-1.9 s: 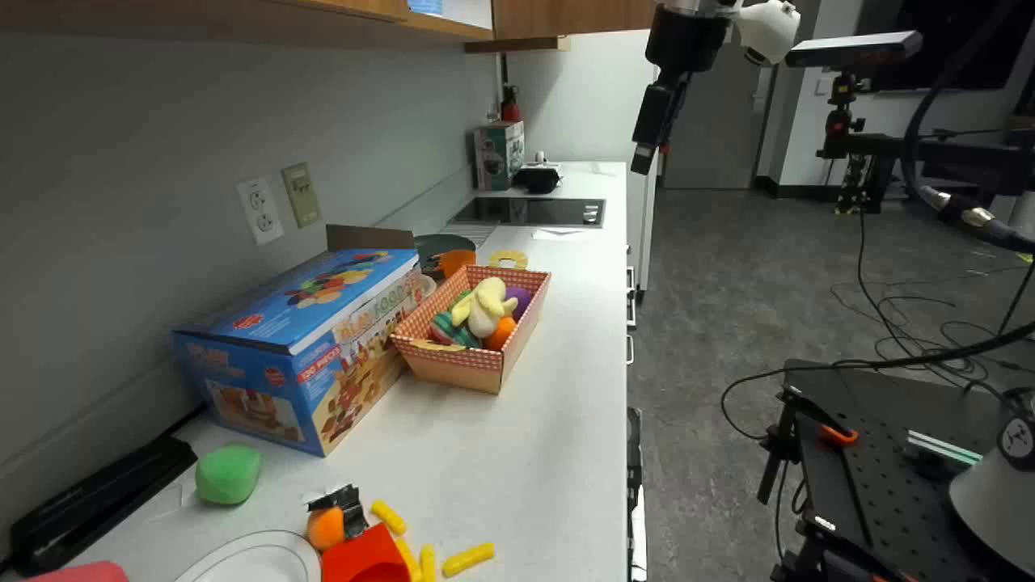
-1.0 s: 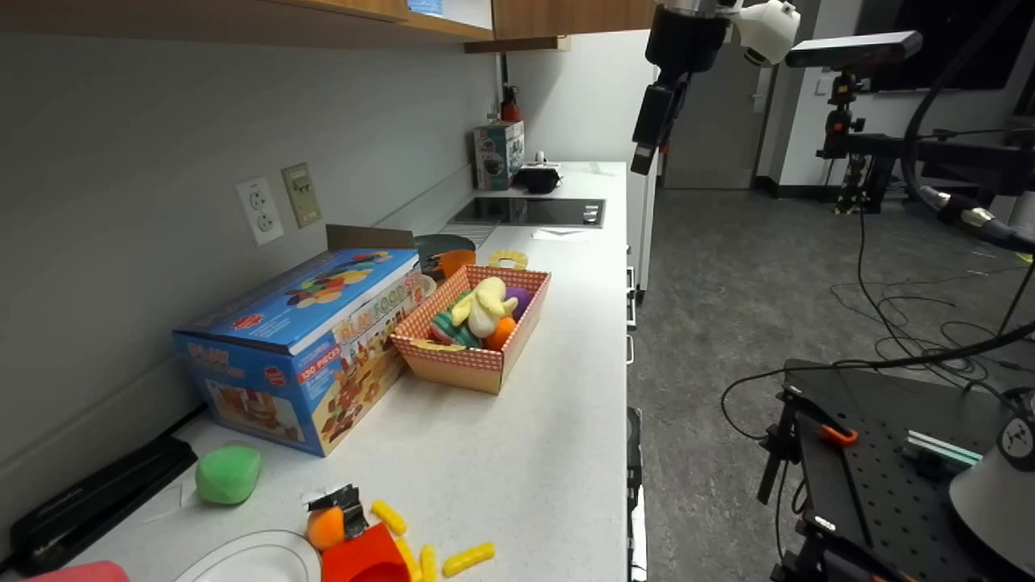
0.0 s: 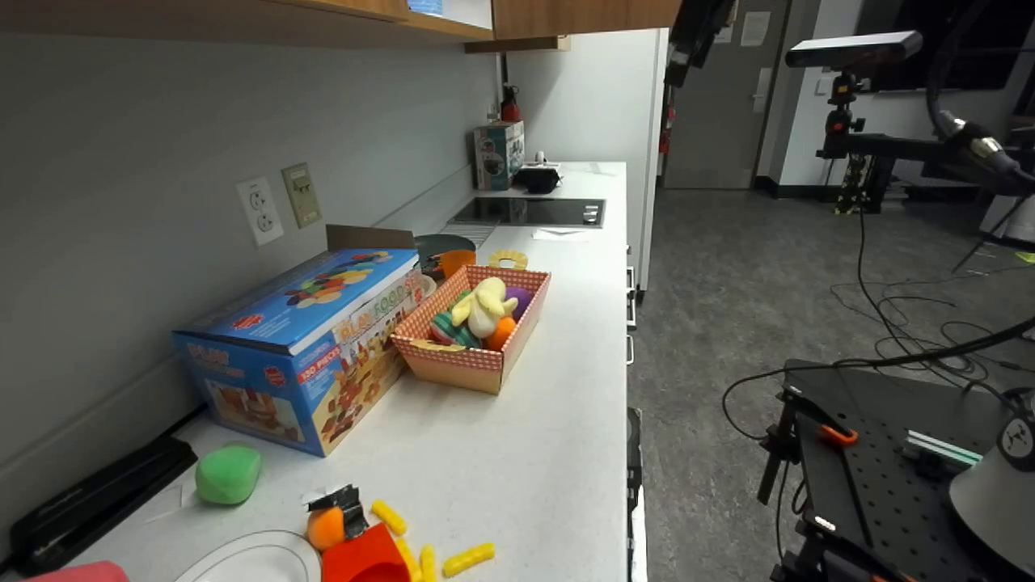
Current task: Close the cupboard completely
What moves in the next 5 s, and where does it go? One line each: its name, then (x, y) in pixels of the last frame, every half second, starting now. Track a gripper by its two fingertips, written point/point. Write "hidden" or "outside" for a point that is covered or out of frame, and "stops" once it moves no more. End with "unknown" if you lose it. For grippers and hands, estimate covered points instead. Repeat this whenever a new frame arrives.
black robot gripper: (671, 84)/(679, 86) (678, 60)/(696, 56) (686, 36)/(712, 26) (687, 19)/(720, 5) (682, 19)/(718, 4) (679, 18)/(716, 4) (664, 37)/(699, 20) (643, 65)/(676, 45) (636, 73)/(671, 51) (658, 51)/(694, 31) (688, 21)/(727, 8)

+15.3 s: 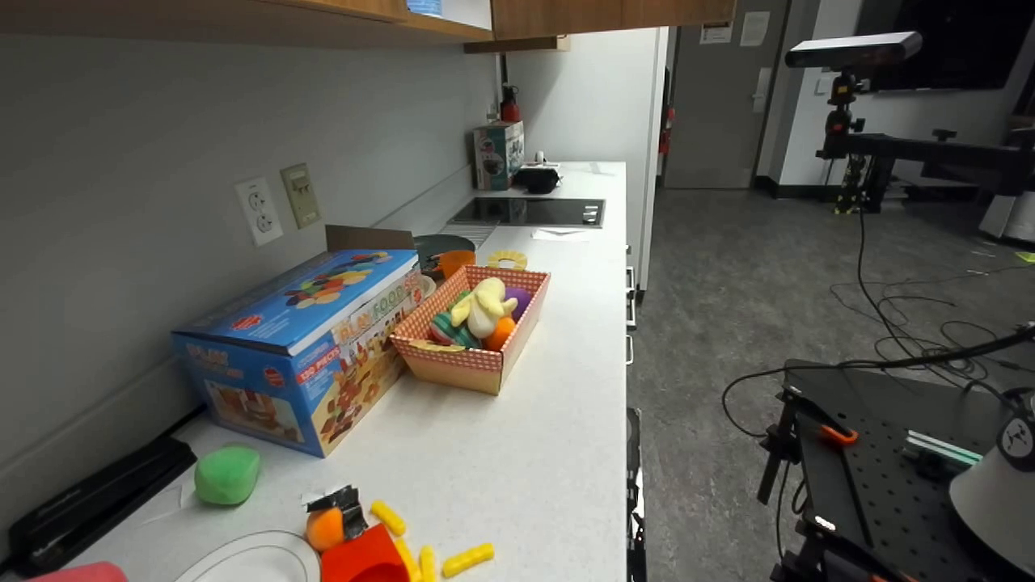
wooden cupboard door: (606, 15) (597, 13) (594, 13) (592, 13) (592, 13) (593, 13) (590, 13) (577, 13) (553, 13) (522, 13) (488, 14)

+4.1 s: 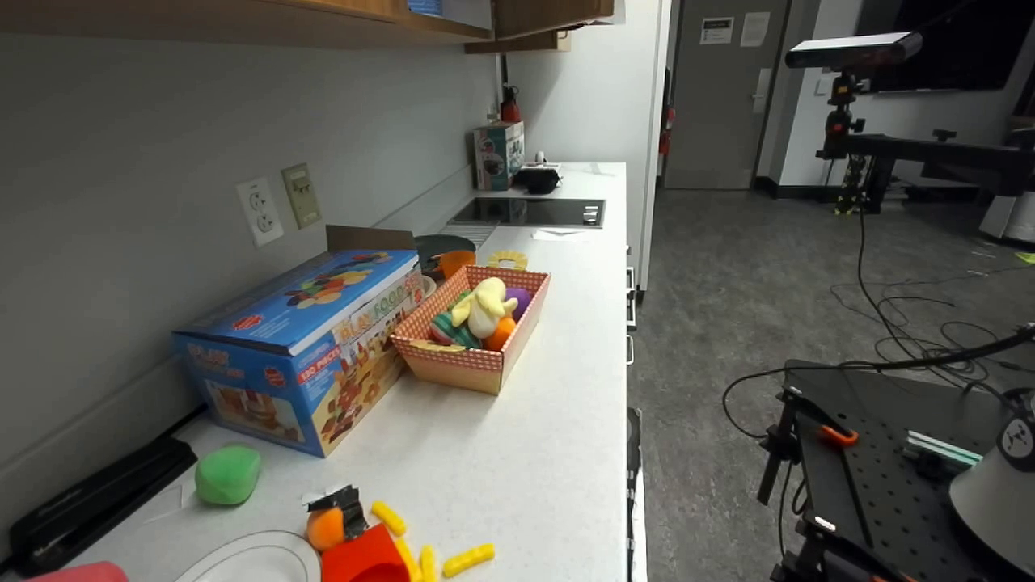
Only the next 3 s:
wooden cupboard door: (547, 13) (513, 14) (479, 14) (460, 15) stops

